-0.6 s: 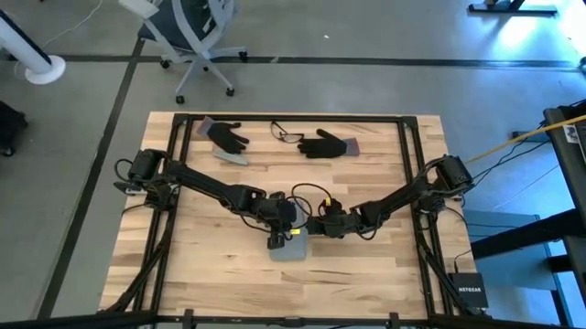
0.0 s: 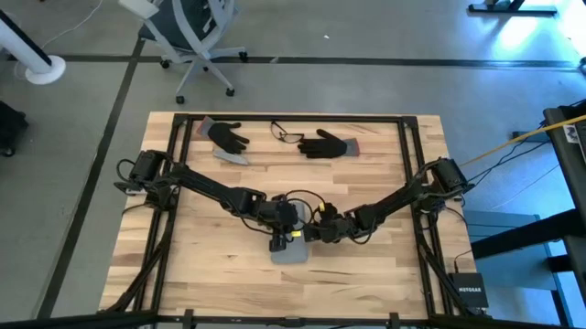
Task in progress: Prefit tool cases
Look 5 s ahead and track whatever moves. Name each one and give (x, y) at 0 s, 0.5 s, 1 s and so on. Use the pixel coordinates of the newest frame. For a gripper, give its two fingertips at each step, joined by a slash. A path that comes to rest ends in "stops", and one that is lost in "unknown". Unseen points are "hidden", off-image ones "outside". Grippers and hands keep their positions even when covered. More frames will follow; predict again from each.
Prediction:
grey tool case: (289, 233) (285, 228) (280, 222) stops
robot's left gripper: (290, 231)/(290, 231) (292, 226)/(292, 226) (287, 213)/(287, 213) (254, 213)/(254, 213) (252, 214)/(252, 214) (263, 204)/(263, 204) (255, 199)/(255, 199) (255, 200)/(255, 200) (237, 211)/(237, 211) (241, 186)/(241, 186) (240, 188)/(240, 188)
robot's right gripper: (307, 232)/(307, 232) (310, 226)/(310, 226) (313, 219)/(313, 219) (308, 214)/(308, 214) (304, 216)/(304, 216) (304, 229)/(304, 229) (312, 227)/(312, 227) (310, 222)/(310, 222) (302, 206)/(302, 206) (333, 185)/(333, 185) (342, 183)/(342, 183)

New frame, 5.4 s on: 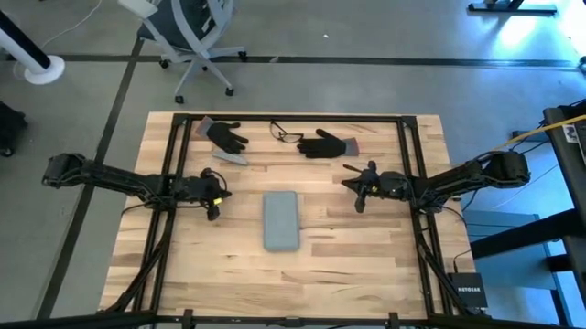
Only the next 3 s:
robot's left gripper: (232, 195)/(232, 195) (234, 190)/(234, 190) (226, 176)/(226, 176) stops
robot's right gripper: (343, 182)/(343, 182) (354, 176)/(354, 176) (367, 164)/(367, 164) (367, 165)/(367, 165) (364, 169)/(364, 168) stops

